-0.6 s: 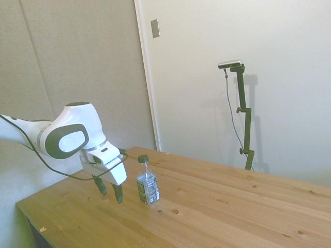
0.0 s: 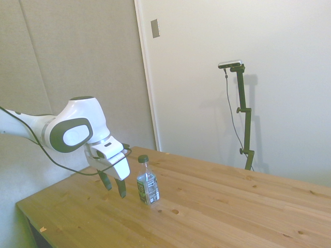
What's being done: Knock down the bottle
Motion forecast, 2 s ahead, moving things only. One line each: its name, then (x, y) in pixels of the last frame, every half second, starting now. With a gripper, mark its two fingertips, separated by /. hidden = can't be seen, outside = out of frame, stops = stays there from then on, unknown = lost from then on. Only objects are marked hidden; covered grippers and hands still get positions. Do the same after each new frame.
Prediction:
clear plastic bottle with green cap: (148, 183) (148, 183) (148, 183) (150, 182) (154, 179)
gripper: (123, 193)/(110, 186) (126, 178)/(119, 174) (131, 173)/(129, 172) (142, 163)/(142, 163) (157, 156)/(157, 156)

